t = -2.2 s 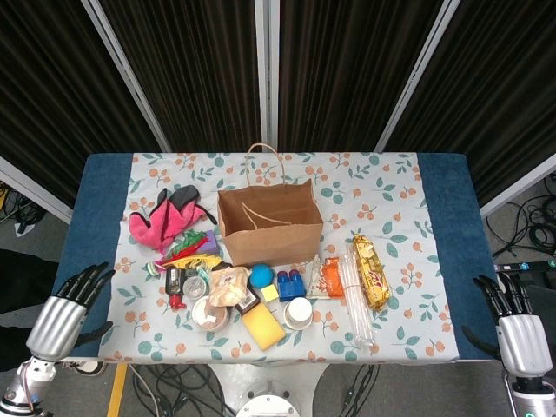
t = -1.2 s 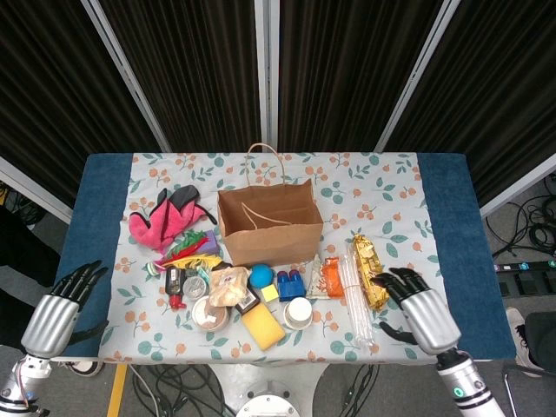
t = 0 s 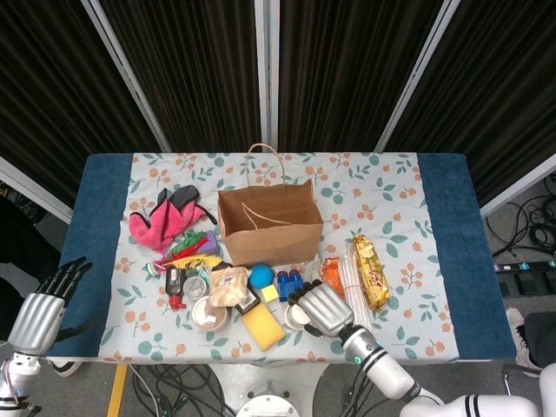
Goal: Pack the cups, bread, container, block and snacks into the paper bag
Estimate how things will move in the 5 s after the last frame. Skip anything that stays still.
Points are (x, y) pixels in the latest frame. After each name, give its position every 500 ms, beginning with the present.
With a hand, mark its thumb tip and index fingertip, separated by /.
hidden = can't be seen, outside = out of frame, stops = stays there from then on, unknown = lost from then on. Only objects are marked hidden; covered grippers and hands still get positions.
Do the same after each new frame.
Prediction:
white paper cups: (298, 315) (284, 304) (293, 224) (297, 200) (291, 218) hidden hidden hidden hidden hidden hidden
bread in clear wrapper: (228, 287) (228, 287) (228, 287) (228, 287) (228, 287) (228, 287) (228, 287) (228, 287) (228, 287) (211, 290) (199, 249)
left robot hand: (95, 320)/(92, 264) (98, 323)/(96, 265) (102, 320)/(100, 263) (102, 320)/(101, 262) (104, 322)/(105, 263) (108, 323)/(106, 267) (107, 326)/(105, 271) (105, 326)/(103, 270) (103, 326)/(102, 268) (105, 326)/(103, 270) (110, 326)/(108, 272)
right robot hand: (305, 327)/(289, 301) (293, 320)/(276, 294) (304, 253)/(295, 218) (305, 223)/(297, 183) (294, 242)/(278, 178) (261, 284)/(234, 237) (234, 311)/(203, 280) (232, 304)/(204, 275) (233, 304)/(211, 283) (224, 306)/(203, 287) (221, 275)/(199, 250)

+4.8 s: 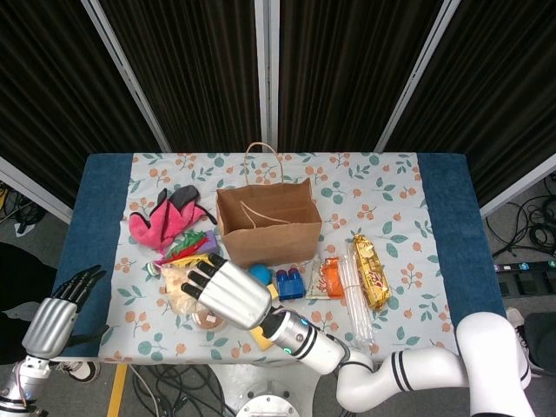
bread in clear wrapper: (187, 289) (220, 196) (288, 192) (280, 218) (279, 229) stops
round clear container with brown contents: (210, 314) (210, 314) (210, 314) (210, 314) (210, 314) (210, 314) (210, 314) (210, 314) (210, 313) (201, 303) (169, 256)
right robot hand: (205, 306)/(182, 288) (246, 233)/(225, 199) (296, 217)/(289, 182) (288, 229)/(280, 186) (267, 239)/(250, 198) (228, 299)/(195, 270) (223, 307)/(188, 282) (229, 328)/(187, 299) (229, 328)/(188, 299) (217, 316)/(182, 286) (188, 273)/(152, 235)

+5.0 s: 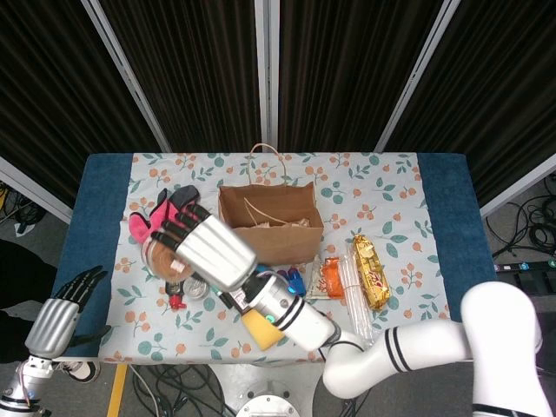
round clear container with brown contents: (169, 256) (281, 175) (281, 204) (275, 218) hidden hidden hidden hidden hidden hidden hidden
left robot hand: (110, 327)/(107, 272) (117, 327)/(116, 272) (116, 326)/(115, 271) (115, 325)/(114, 270) (119, 324)/(117, 270) (116, 324)/(115, 269) (104, 323)/(101, 267) (97, 322)/(93, 265) stops
right robot hand: (188, 273)/(152, 235) (295, 202)/(278, 150) (295, 227)/(275, 180) (298, 224)/(271, 158) (328, 245)/(305, 178) (347, 286)/(328, 231) (317, 307)/(295, 263) (303, 310)/(284, 271) (296, 306)/(280, 273) (293, 301)/(283, 275) (292, 301)/(280, 274)

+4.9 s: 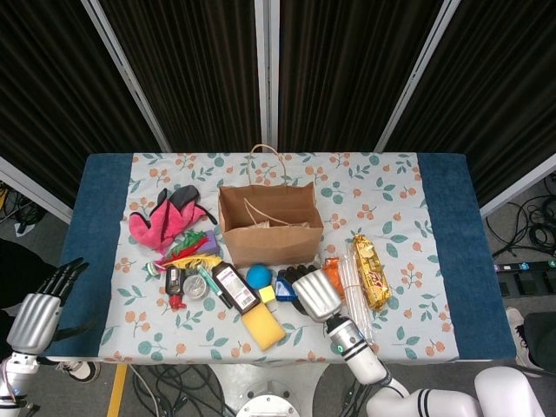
blue and purple toy block: (289, 287) (285, 284) (301, 242) (292, 198) (285, 208) (270, 217) hidden hidden hidden hidden hidden
left robot hand: (94, 321)/(89, 263) (97, 322)/(92, 265) (102, 321)/(100, 264) (99, 321)/(97, 263) (99, 321)/(97, 263) (99, 321)/(96, 262) (109, 320)/(106, 265) (103, 321)/(101, 264) stops
right robot hand: (293, 301)/(280, 274) (289, 301)/(279, 275) (307, 269)/(302, 236) (295, 219)/(290, 184) (294, 221)/(285, 178) (318, 224)/(309, 174) (383, 278)/(374, 229) (344, 277)/(346, 226) (332, 282)/(333, 235) (327, 287)/(326, 250) (326, 282)/(331, 268)

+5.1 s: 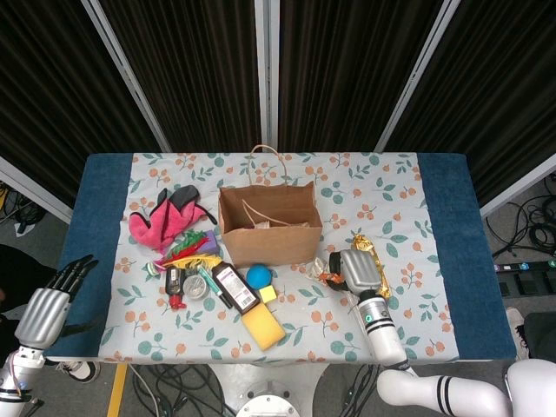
orange and white snack packet: (325, 273) (331, 253) (319, 216) (288, 207) (281, 218) stops
left robot hand: (98, 320)/(98, 261) (102, 320)/(101, 261) (103, 317)/(102, 259) (102, 314)/(98, 258) (102, 318)/(101, 259) (110, 316)/(109, 262) (110, 315)/(109, 260) (110, 312)/(108, 257) (112, 309)/(109, 254) (112, 306)/(108, 252) (113, 304)/(110, 250)
right robot hand: (327, 281)/(333, 271) (337, 265)/(346, 255) (328, 232)/(338, 221) (293, 214)/(294, 193) (306, 215)/(308, 164) (374, 264)/(356, 217) (388, 272)/(357, 232) (375, 268)/(347, 235) (378, 267)/(352, 234) (371, 266)/(349, 240) (379, 265)/(365, 247)

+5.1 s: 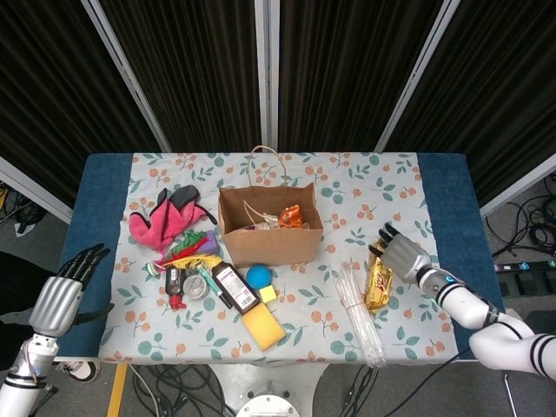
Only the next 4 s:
gold snack package: (379, 275) (379, 275) (379, 275) (378, 275) (376, 261) (350, 225) (300, 197) (284, 208) (292, 207)
pack of clear straws: (360, 316) (346, 321) stops
right robot hand: (382, 265)/(369, 248) (400, 268)/(386, 247) (397, 286)/(362, 253) (389, 296)/(353, 268) (381, 282)/(356, 258) (359, 252)/(337, 220) (310, 227)/(297, 186) (276, 226)/(281, 188) (280, 221)/(291, 188)

